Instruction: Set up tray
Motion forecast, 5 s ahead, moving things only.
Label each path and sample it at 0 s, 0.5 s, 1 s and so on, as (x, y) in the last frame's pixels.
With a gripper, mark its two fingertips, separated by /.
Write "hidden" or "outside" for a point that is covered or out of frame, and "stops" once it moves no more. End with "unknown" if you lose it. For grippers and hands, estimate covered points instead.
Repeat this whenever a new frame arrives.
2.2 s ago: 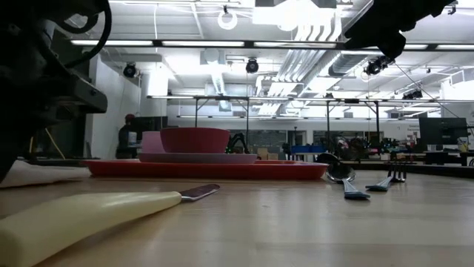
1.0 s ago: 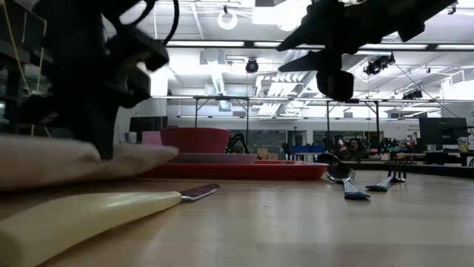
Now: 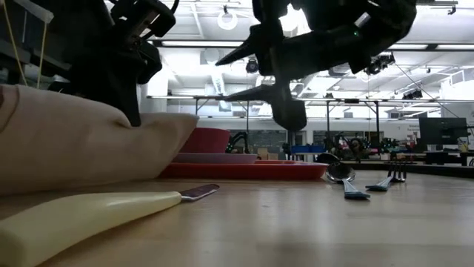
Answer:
folded pale pink napkin: (85, 142) (90, 142) (92, 142) (93, 143) (93, 143) (93, 143) (93, 143) (95, 142) (94, 142) (95, 142) (90, 142)
robot's left gripper: (134, 127)/(135, 126) (141, 124)/(142, 123) (142, 124)/(143, 122) (141, 123)/(142, 122) (143, 124)/(144, 123) (144, 124)/(145, 123) (145, 123)/(147, 121) (148, 122)/(149, 120) (147, 122)/(149, 120) (146, 122)/(147, 120) (140, 121)/(142, 119)
robot's right gripper: (218, 62)/(225, 91) (210, 82)/(222, 110) (207, 93)/(221, 119) (206, 93)/(219, 118) (203, 92)/(217, 117) (196, 94)/(208, 121) (198, 101)/(211, 126) (194, 106)/(207, 132) (171, 115)/(187, 142) (179, 129)/(188, 143) (185, 138)/(185, 138)

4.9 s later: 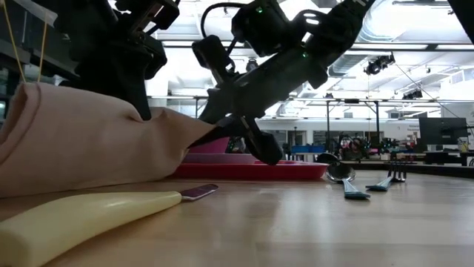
folded pale pink napkin: (92, 141) (83, 144) (100, 172) (178, 165) (242, 159) (270, 161) (294, 159) (286, 153) (279, 158) (276, 160) (276, 160)
knife with cream handle: (104, 212) (104, 212) (104, 212) (114, 206) (130, 200) (161, 197) (201, 201) (209, 203) stops
robot's left gripper: (143, 121)/(145, 120) (123, 122)/(132, 111) (104, 123)/(117, 104) (84, 141)/(97, 128) (64, 153)/(77, 146) (68, 154)/(81, 147) (56, 158)/(70, 154) (60, 158)/(76, 155) (54, 159)/(69, 157) (42, 158)/(56, 159) (37, 156)/(50, 158)
robot's right gripper: (185, 138)/(186, 139) (185, 138)/(185, 138) (192, 123)/(192, 123) (244, 117)/(244, 117) (268, 124)/(268, 124) (291, 138)/(291, 138) (298, 142)/(298, 142) (286, 141)/(286, 141) (280, 149)/(280, 149) (274, 156)/(274, 156) (274, 156)/(274, 156)

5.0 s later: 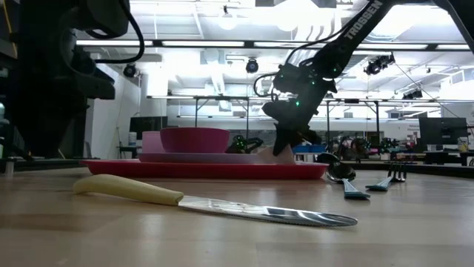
robot's left gripper: (37, 156)/(50, 158) (35, 156)/(48, 158) (34, 156)/(47, 158) (66, 155)/(78, 156) (98, 129)/(109, 124) (107, 114)/(115, 103) (99, 114)/(102, 101) (89, 113)/(86, 100) (83, 117)/(77, 105) (75, 123)/(67, 112) (75, 122)/(66, 112)
robot's right gripper: (274, 156)/(274, 156) (271, 153)/(276, 155) (269, 132)/(274, 134) (291, 128)/(296, 128) (312, 102)/(317, 106) (341, 103)/(346, 111) (341, 96)/(346, 107) (344, 81)/(349, 94) (361, 89)/(368, 106) (362, 77)/(368, 96) (369, 69)/(375, 90)

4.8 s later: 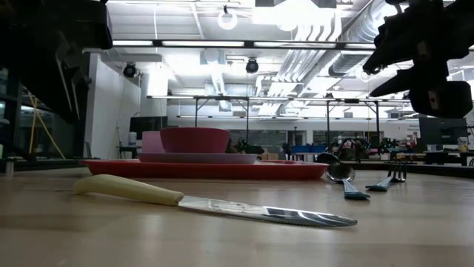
robot's left gripper: (74, 123)/(66, 113) (77, 121)/(68, 110) (73, 123)/(63, 113) (79, 122)/(70, 113) (78, 122)/(69, 113) (81, 119)/(72, 110) (84, 117)/(75, 108) (77, 121)/(67, 113) (69, 122)/(58, 115) (62, 124)/(53, 117) (66, 123)/(58, 117)
robot's right gripper: (366, 69)/(372, 90) (357, 75)/(365, 94) (376, 76)/(389, 91) (400, 90)/(423, 94) (395, 120)/(420, 119) (376, 122)/(398, 123) (373, 123)/(395, 124) (380, 142)/(402, 141) (386, 158)/(409, 157) (390, 177)/(413, 177) (382, 187)/(404, 188)

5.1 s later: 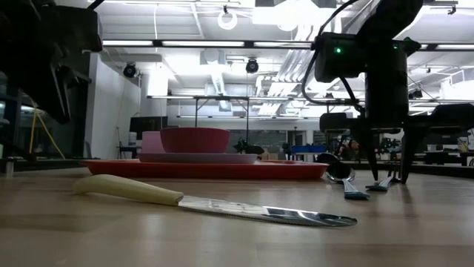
metal fork: (387, 180) (389, 181) (395, 181) (402, 178) (397, 167) (392, 157) (346, 123) (310, 102) (290, 108) (280, 123) (281, 136)
robot's left gripper: (67, 123)/(60, 117) (64, 123)/(56, 116) (64, 123)/(57, 116) (64, 123)/(56, 116) (66, 122)/(59, 115) (72, 119)/(66, 112) (75, 117)/(71, 109) (81, 116)/(78, 108) (82, 116)/(79, 108) (81, 116)/(78, 108) (105, 98)/(102, 87)
robot's right gripper: (385, 189)/(407, 190) (390, 190)/(409, 190) (408, 190)/(409, 190) (408, 188)/(410, 188) (403, 176)/(403, 176) (392, 162)/(392, 162) (343, 129)/(343, 129) (310, 100)/(310, 100) (284, 107)/(284, 107) (278, 122)/(278, 122) (277, 135)/(277, 135)

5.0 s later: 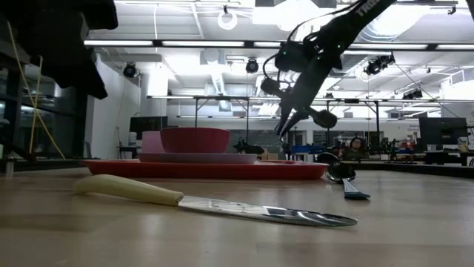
metal fork: (281, 136) (281, 153) (281, 155) (280, 160) stops
robot's left gripper: (105, 98)/(102, 87) (111, 92)/(108, 81) (112, 91)/(109, 79) (112, 91)/(109, 79) (112, 91)/(109, 79) (111, 91)/(107, 79) (110, 92)/(107, 80) (110, 92)/(107, 80) (107, 89)/(102, 75) (98, 88)/(90, 74) (108, 72)/(98, 56)
robot's right gripper: (277, 135)/(277, 135) (275, 152)/(275, 152) (276, 154)/(276, 154) (276, 165)/(276, 165) (273, 163)/(273, 163) (273, 163)/(275, 164) (269, 160)/(273, 162) (269, 149)/(273, 152) (282, 107)/(285, 109) (309, 89)/(313, 92) (316, 80)/(319, 82)

